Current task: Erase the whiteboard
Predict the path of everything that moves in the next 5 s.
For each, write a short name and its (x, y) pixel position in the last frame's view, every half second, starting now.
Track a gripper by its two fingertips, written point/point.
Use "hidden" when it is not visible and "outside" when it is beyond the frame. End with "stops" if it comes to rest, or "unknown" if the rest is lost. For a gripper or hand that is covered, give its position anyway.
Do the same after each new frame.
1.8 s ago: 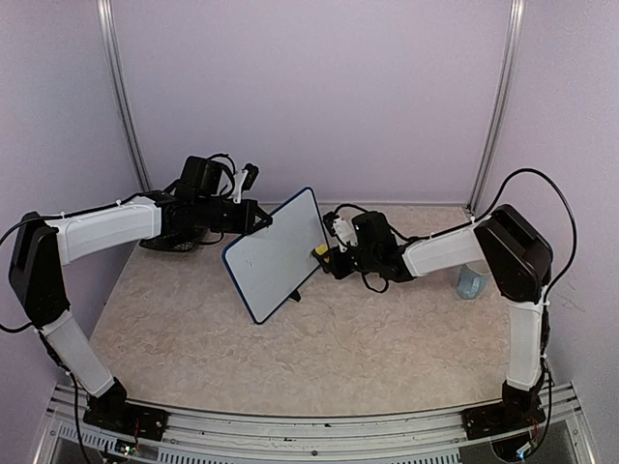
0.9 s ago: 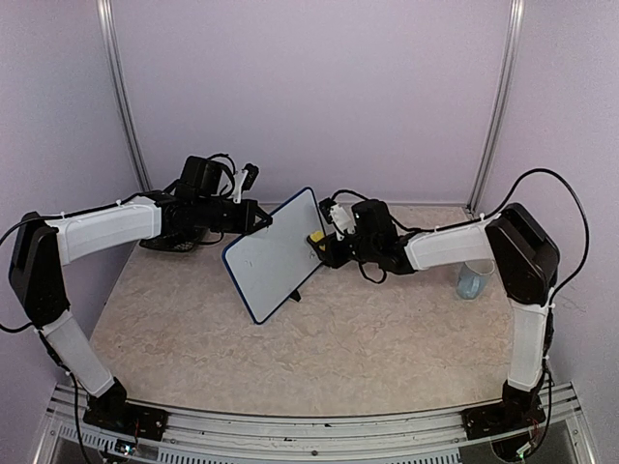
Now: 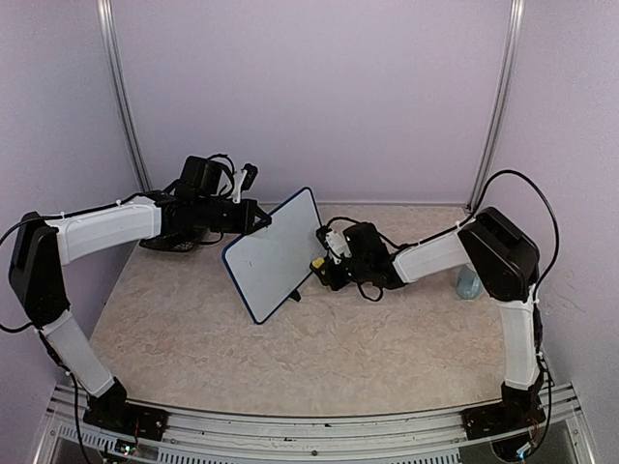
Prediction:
yellow and black eraser: (320, 269) (315, 248) (322, 262) (323, 260) (323, 246) (327, 254) (327, 246) (323, 251) (320, 270) (326, 269) (337, 254)
robot's right gripper: (317, 272)/(323, 269) (312, 253)/(318, 250) (319, 266)/(325, 263) (322, 269)/(327, 266) (321, 248)/(327, 245) (324, 261)/(330, 258) (327, 247)/(333, 245) (320, 255)/(326, 254) (318, 271)/(323, 271) (330, 268)/(335, 268) (332, 259)/(337, 259)

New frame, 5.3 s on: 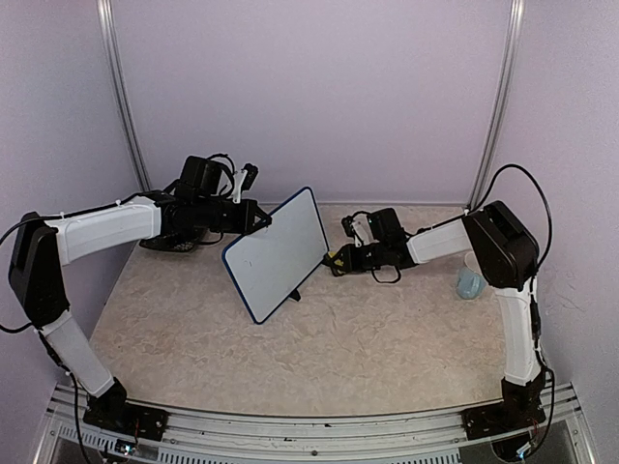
blue-framed whiteboard: (279, 254) (279, 254) (278, 254) (277, 254) (276, 254) (274, 253) (278, 254) (279, 256) (281, 257) (287, 254) (291, 248)
yellow and black eraser: (335, 261) (335, 257) (331, 251) (328, 248) (323, 255) (315, 273) (339, 261) (341, 258) (343, 254) (345, 244) (346, 241)
robot's left gripper: (269, 222)/(270, 222) (269, 222)/(270, 222) (269, 222)/(270, 222) (267, 222)/(268, 222) (266, 222)/(268, 222) (266, 221)/(267, 221) (268, 223)/(270, 223) (269, 223)/(270, 223) (270, 221)/(272, 221) (279, 217)/(280, 217) (282, 213)/(283, 213)
robot's right gripper: (330, 264)/(335, 264) (333, 260)/(338, 261) (328, 248)/(333, 249) (323, 250)/(328, 250) (318, 259)/(323, 259) (305, 280)/(310, 280) (338, 254)/(342, 256) (333, 249)/(338, 251) (339, 253)/(345, 254) (344, 244)/(349, 245) (344, 241)/(349, 240)

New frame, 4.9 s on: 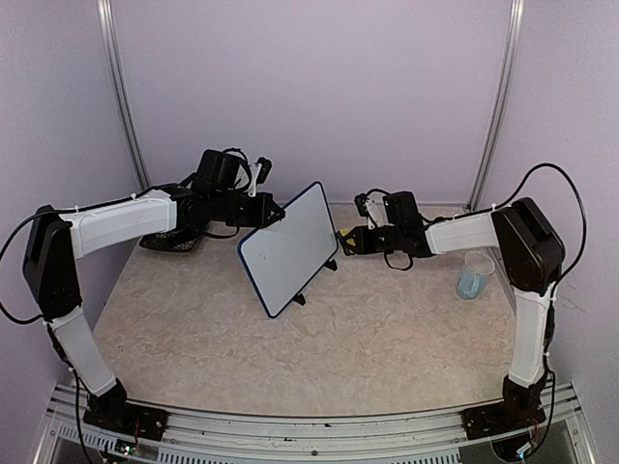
yellow and black eraser: (346, 242) (345, 235) (347, 240) (349, 248) (348, 242) (348, 245) (364, 264) (381, 278) stops
robot's left gripper: (282, 214)/(283, 214) (285, 214)/(286, 214) (286, 215)/(287, 215) (286, 215)/(287, 214) (286, 215)/(287, 215) (285, 215)/(287, 214) (284, 214)/(285, 214) (278, 214)/(286, 213) (258, 188)/(275, 183) (223, 178)/(242, 172) (206, 192)/(230, 184)
robot's right gripper: (344, 241)/(349, 241) (343, 236)/(349, 235) (342, 234)/(347, 233) (346, 255)/(351, 254) (346, 248)/(351, 247) (342, 237)/(347, 236) (363, 259)/(369, 258) (380, 280)/(387, 279) (382, 281)/(401, 278) (370, 279)/(392, 274) (353, 267)/(373, 257)

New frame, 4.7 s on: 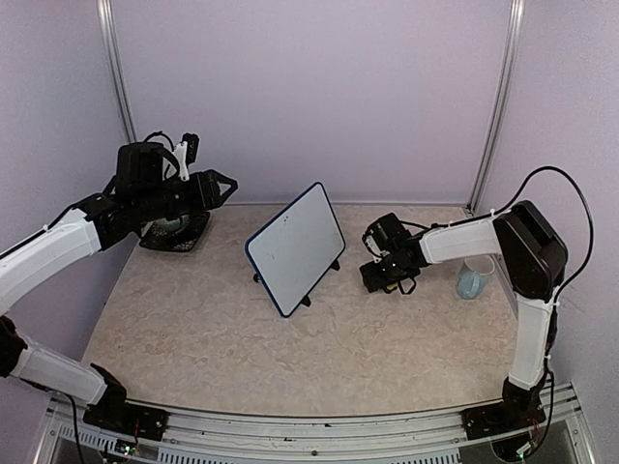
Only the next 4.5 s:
blue-framed whiteboard: (296, 248) (296, 248) (296, 248) (297, 247) (298, 241) (310, 231) (315, 227) stops
robot's left gripper: (216, 190)/(235, 184) (196, 196)/(227, 187) (183, 207)/(214, 196) (181, 208)/(212, 197) (181, 212)/(211, 201) (179, 215)/(210, 203) (175, 216)/(205, 204) (175, 218)/(205, 207) (180, 223)/(210, 211) (183, 225)/(213, 216)
robot's right gripper: (366, 282)/(387, 274) (340, 254)/(358, 244) (336, 269)/(349, 260) (335, 267)/(340, 264) (336, 268)/(339, 267) (344, 270)/(347, 270) (345, 269)/(351, 270) (343, 273)/(362, 272) (342, 224)/(374, 218) (378, 205)/(411, 196)

